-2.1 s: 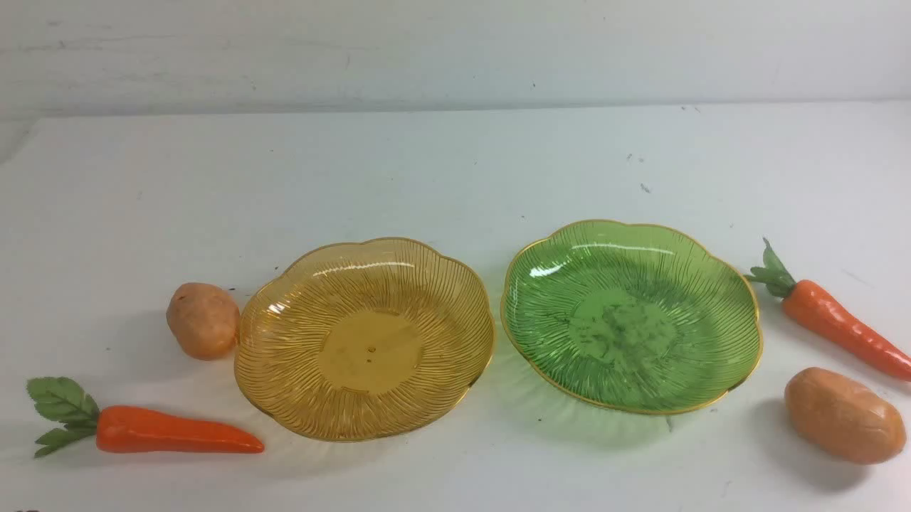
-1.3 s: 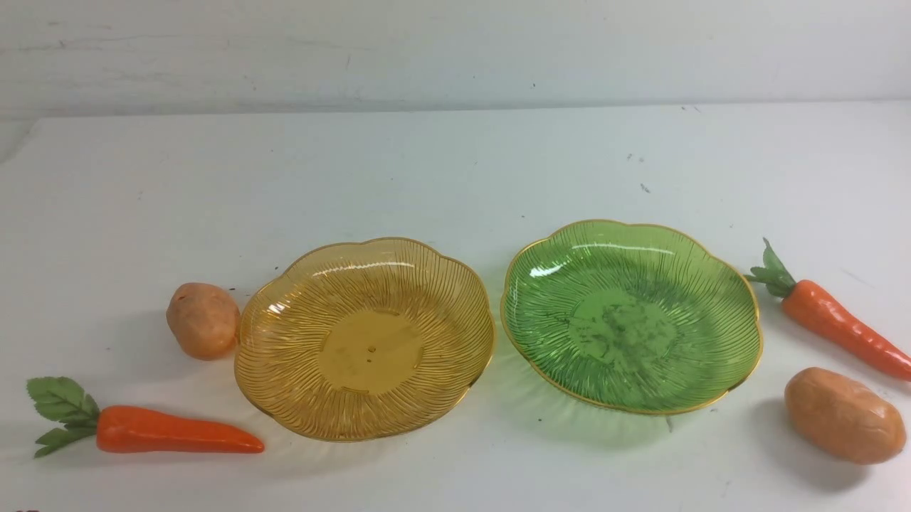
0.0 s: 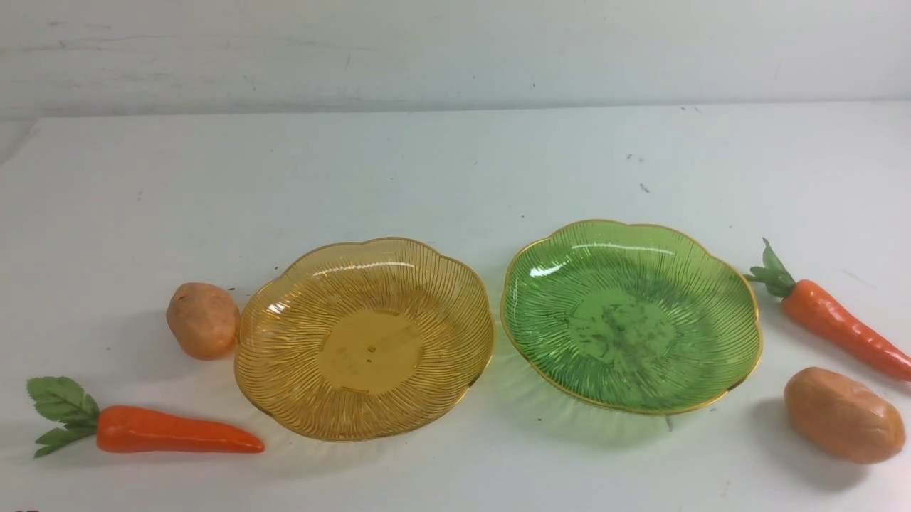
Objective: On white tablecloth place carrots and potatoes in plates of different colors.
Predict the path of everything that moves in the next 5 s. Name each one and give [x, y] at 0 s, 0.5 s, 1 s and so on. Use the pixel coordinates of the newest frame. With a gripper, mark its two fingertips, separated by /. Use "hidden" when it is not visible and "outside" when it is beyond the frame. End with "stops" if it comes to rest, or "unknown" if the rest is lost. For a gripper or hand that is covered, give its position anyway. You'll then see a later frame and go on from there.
large oblong potato: [844, 415] [844, 415] [844, 415] [873, 430] [887, 412] [737, 361] [494, 305] [362, 300] [284, 321] [313, 377] [337, 367]
robot's right gripper: outside outside [878, 392]/[905, 391] [825, 442]/[901, 423] [836, 424]/[891, 410] [744, 280]/[800, 289] [433, 259]/[479, 255] [367, 266]/[425, 256] [565, 162]/[583, 159] outside [885, 341]/outside

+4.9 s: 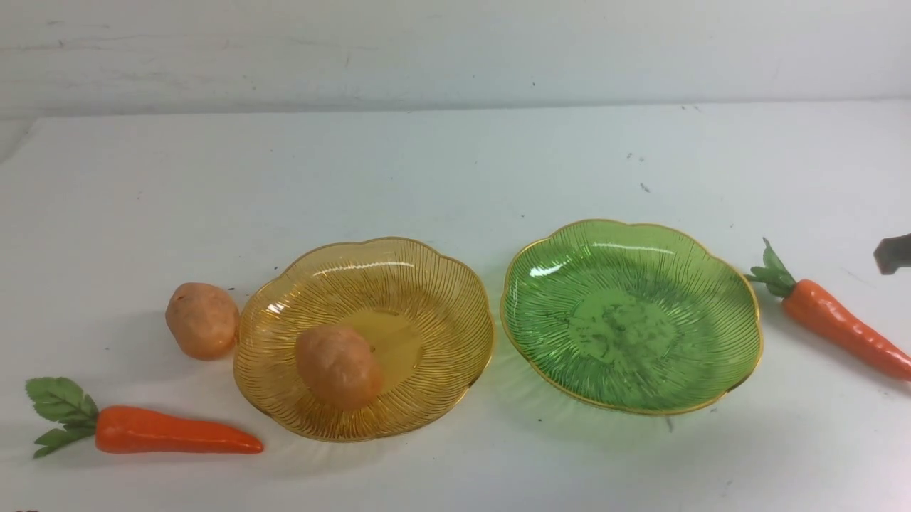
large oblong potato: [339, 367] [328, 366] [317, 365] [311, 364] [311, 364] [312, 364] [312, 364] [312, 364] [312, 364] [325, 356] [350, 344]
small round potato: [202, 320] [202, 320] [202, 320] [202, 320] [202, 320] [202, 320] [202, 320] [202, 320] [202, 320] [209, 324] [179, 247]
carrot with small leaves: [833, 317] [799, 272] [766, 226] [720, 228] [656, 299] [631, 327] stops
amber translucent plate: [364, 338] [364, 338] [364, 338] [364, 338] [364, 338] [364, 338] [364, 338] [364, 338] [364, 338] [376, 324] [373, 317]
robot's left gripper: outside outside outside outside outside outside [116, 414]/[116, 414] [148, 335]/[159, 334] [157, 278]/[214, 269] [187, 317]/[244, 307] [156, 234]/[200, 230]
robot's right gripper: [898, 340]/outside [848, 370]/[905, 359] [845, 339]/[873, 339] [684, 308]/[709, 304] [651, 331]/[711, 311] [840, 229]/[841, 228] outside stops

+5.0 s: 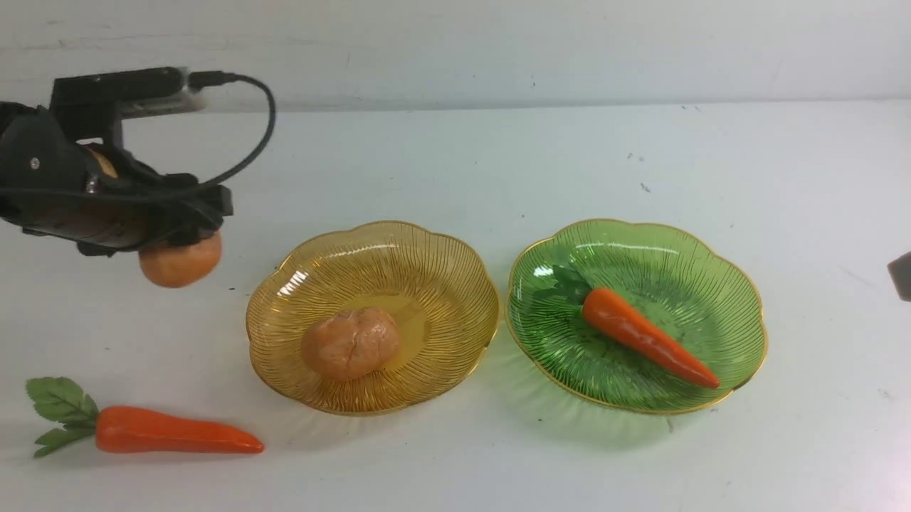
small round potato: [179, 247] [349, 256] [418, 296] [420, 308] [419, 310] [427, 306] stops
carrot with broad leaves: [139, 427] [139, 427] [139, 427] [139, 427] [139, 427] [137, 425] [126, 417] [113, 398] [107, 363] stops
robot's left gripper: [156, 234]/[200, 230] [349, 229]/[390, 231] [372, 230]/[436, 230] [130, 400]/[130, 400] [87, 420]/[135, 410] [94, 457]/[154, 414] [94, 478]/[142, 428] [133, 466]/[142, 457] [90, 302]/[93, 301] [116, 406]/[156, 347] [149, 395]/[169, 336]
robot's right gripper: outside outside outside outside [907, 299]/[907, 299] [904, 288]/[904, 288] [904, 288]/[904, 288] [903, 289]/[903, 289] [898, 290]/[898, 290] [899, 297]/[899, 297] [900, 298]/[900, 298]

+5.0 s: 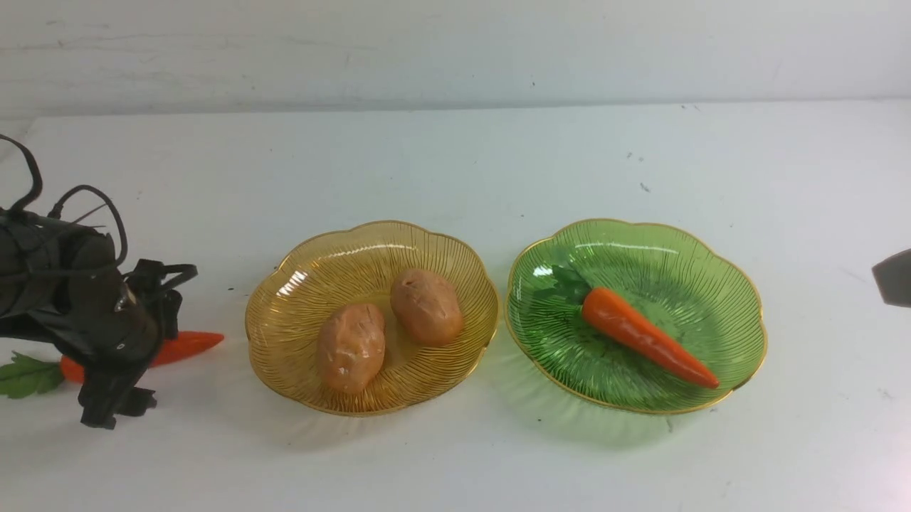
carrot with broad leaves: [104, 360] [97, 366] [89, 371] [148, 354] [373, 239] [535, 246] [560, 280] [565, 287] stops
robot's left gripper: [149, 395]/[169, 336] [147, 392]/[158, 336] [138, 390]/[144, 347] [91, 369]/[112, 357] [343, 232]/[364, 230] [524, 282]/[562, 286] [541, 201]/[591, 205] [564, 175]/[564, 175] [564, 175]/[564, 175] [526, 178]/[526, 178] [307, 237]/[307, 237]
robot's right gripper: [900, 298]/[900, 298] [899, 298]/[899, 298] [899, 298]/[899, 298] [899, 298]/[899, 298] [901, 301]/[901, 301] outside outside outside outside outside outside

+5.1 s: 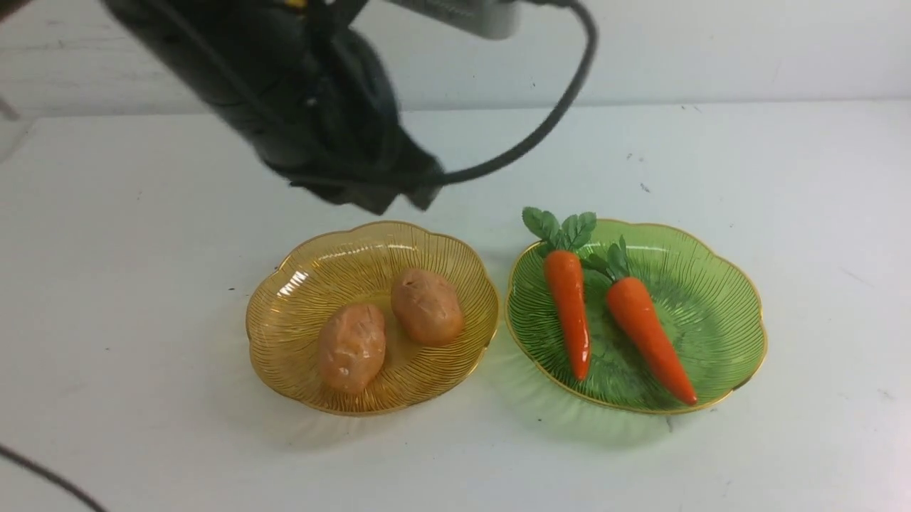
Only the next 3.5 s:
robot's left gripper: [228, 286]/[228, 286] [200, 444]/[200, 444] [202, 438]/[202, 438] [191, 462]/[191, 462] [49, 498]/[49, 498] outside stops

